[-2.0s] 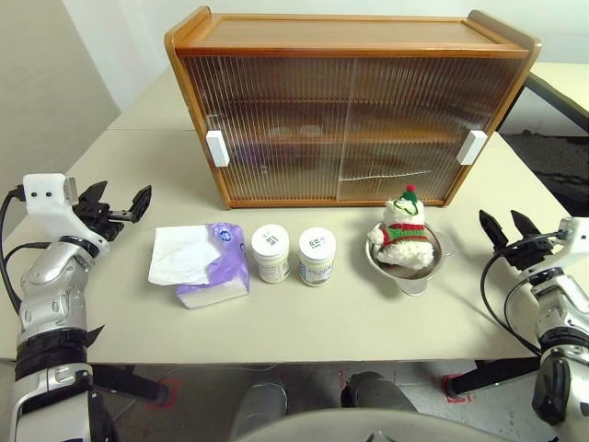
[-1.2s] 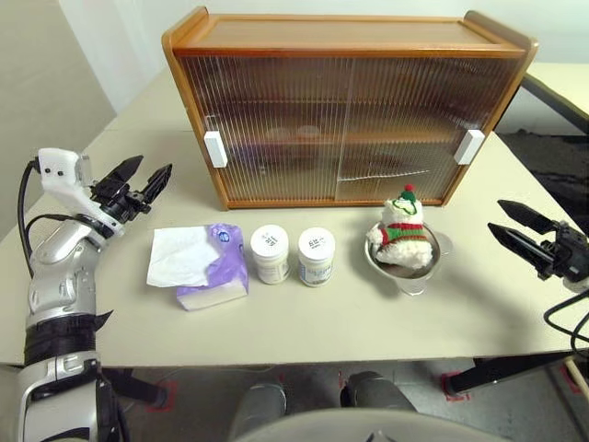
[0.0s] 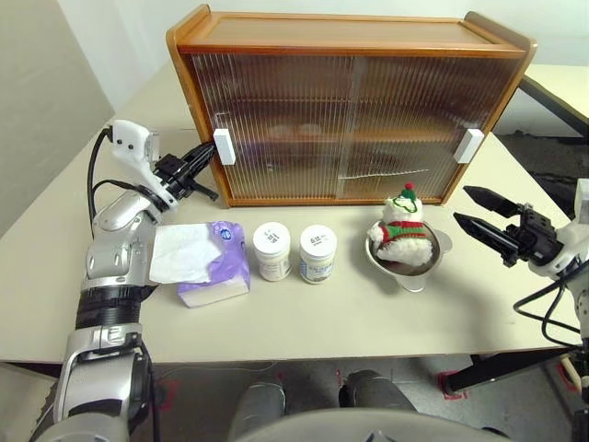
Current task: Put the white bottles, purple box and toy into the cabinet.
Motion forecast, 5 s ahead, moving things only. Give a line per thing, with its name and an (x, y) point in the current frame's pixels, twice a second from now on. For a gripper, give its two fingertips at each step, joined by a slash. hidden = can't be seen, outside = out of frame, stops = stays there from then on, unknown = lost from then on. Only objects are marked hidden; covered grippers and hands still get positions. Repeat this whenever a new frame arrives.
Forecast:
ribbed glass sliding door: (283, 130) (318, 131) (379, 131) (390, 130) (397, 129) stops
purple tissue pack: (203, 266) (203, 266) (203, 266) (203, 266) (203, 266) (203, 266) (203, 266) (201, 258) (198, 250) (229, 161) (256, 112)
left gripper: (214, 142)/(215, 146) (242, 134)/(246, 139) (303, 138)/(305, 143) (317, 138)/(319, 141) (311, 137)/(316, 141) (171, 171)/(205, 186) (180, 263)/(188, 261) (182, 260)/(187, 252) (184, 257)/(186, 244) (210, 168)/(214, 157) (234, 122)/(235, 110)
right gripper: (453, 214)/(463, 187) (456, 221)/(463, 193) (453, 227)/(459, 197) (448, 223)/(455, 194) (439, 226)/(446, 196) (416, 235)/(417, 198) (413, 243)/(415, 208) (413, 245)/(415, 210) (412, 248)/(415, 212) (410, 246)/(412, 210) (411, 251)/(413, 215)

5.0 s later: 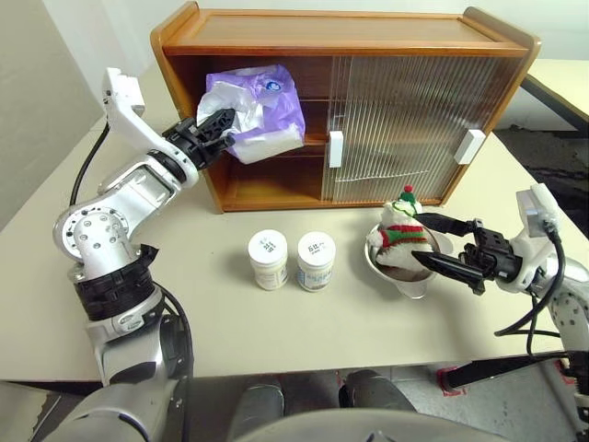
left gripper: (234, 122)/(235, 110) (234, 107)/(235, 92) (232, 112)/(247, 78) (229, 108)/(244, 74) (223, 101)/(241, 69) (204, 99)/(235, 101) (185, 99)/(229, 109) (218, 129)/(239, 139) (240, 140)/(251, 143) (249, 130)/(255, 130) (259, 121)/(264, 122)
right gripper: (411, 251)/(413, 215) (410, 256)/(412, 219) (411, 255)/(414, 219) (410, 254)/(412, 217) (405, 250)/(408, 215) (400, 250)/(402, 215) (401, 250)/(401, 215) (402, 251)/(402, 214) (401, 249)/(402, 210) (402, 236)/(404, 197) (390, 215)/(402, 182)

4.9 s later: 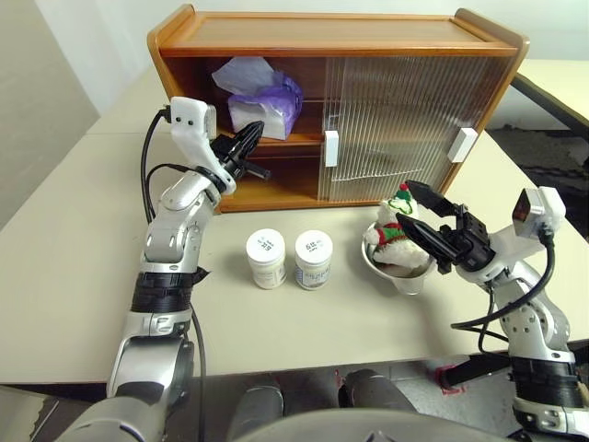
white bottle: (269, 257) (269, 257) (269, 257) (269, 257) (269, 257) (269, 257) (258, 261) (245, 221) (258, 195) (268, 177) (271, 171)
left gripper: (259, 122)/(264, 122) (260, 119)/(266, 120) (263, 127)/(271, 132) (228, 175)/(250, 196) (216, 236)/(236, 271) (238, 260)/(254, 296) (258, 259)/(275, 288) (245, 221)/(271, 238) (251, 195)/(279, 207) (256, 181)/(285, 189) (256, 176)/(289, 183)
right gripper: (396, 214)/(406, 180) (368, 220)/(385, 188) (363, 221)/(379, 189) (381, 219)/(394, 185) (390, 228)/(399, 190) (389, 232)/(396, 190) (386, 231)/(392, 189) stops

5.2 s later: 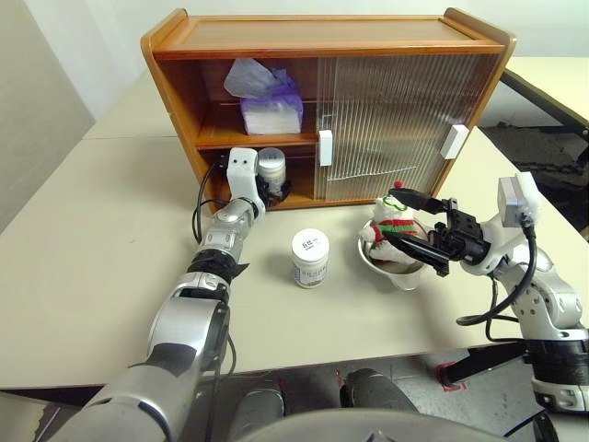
white bottle: (271, 170) (271, 170) (271, 170) (271, 170) (271, 170) (271, 170) (271, 170) (271, 170) (274, 170) (285, 170) (299, 168)
left gripper: (255, 175)/(291, 181) (250, 173)/(288, 180) (232, 175)/(262, 181) (238, 173)/(244, 175) (242, 175)/(248, 177) (244, 177)/(250, 180) (250, 180)/(256, 182) (252, 173)/(258, 176) (257, 169)/(263, 172) (268, 167)/(274, 170) (283, 166)/(288, 168)
right gripper: (382, 231)/(388, 190) (380, 230)/(387, 189) (379, 232)/(385, 190) (379, 234)/(385, 192) (377, 234)/(382, 192) (374, 234)/(380, 192) (374, 237)/(379, 194) stops

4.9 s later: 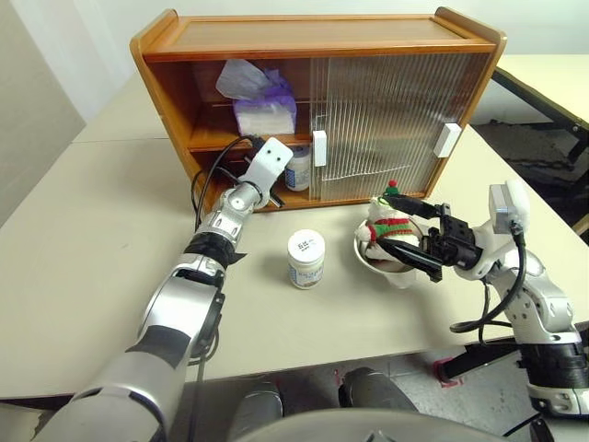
white bottle: (297, 168) (307, 168) stops
white bottle: (311, 260) (311, 260) (311, 260) (311, 260) (311, 260) (311, 260) (310, 260) (284, 231) (270, 199) (265, 181) (262, 174)
left gripper: (281, 166)/(286, 168) (290, 165)/(295, 168) (264, 171)/(283, 185) (261, 214)/(280, 243) (281, 249)/(291, 286) (303, 255)/(314, 295) (313, 257)/(327, 288) (284, 230)/(305, 248) (264, 200)/(290, 212) (256, 183)/(283, 192) (251, 177)/(279, 183)

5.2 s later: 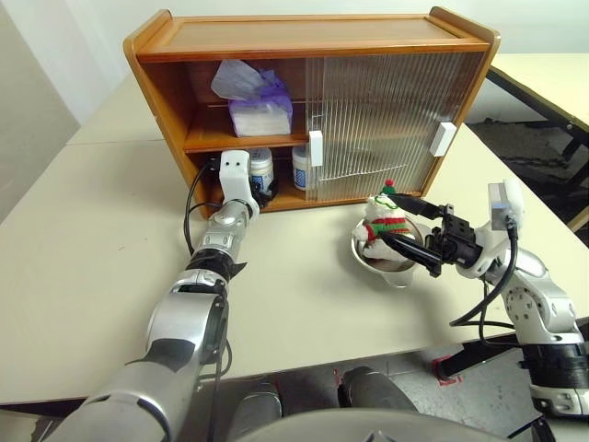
ribbed glass sliding door: (397, 129) (397, 129) (397, 129) (397, 129) (397, 129) (397, 129) (389, 129) (365, 129) (326, 130) (288, 130) (265, 130)
left gripper: (248, 174)/(277, 180) (245, 174)/(279, 180) (243, 177)/(278, 186) (242, 181)/(276, 193) (283, 181)/(299, 187) (330, 166)/(337, 168) (345, 146)/(351, 148) (330, 139)/(335, 141) (295, 138)/(300, 141) (253, 138)/(257, 142) (227, 137)/(232, 143)

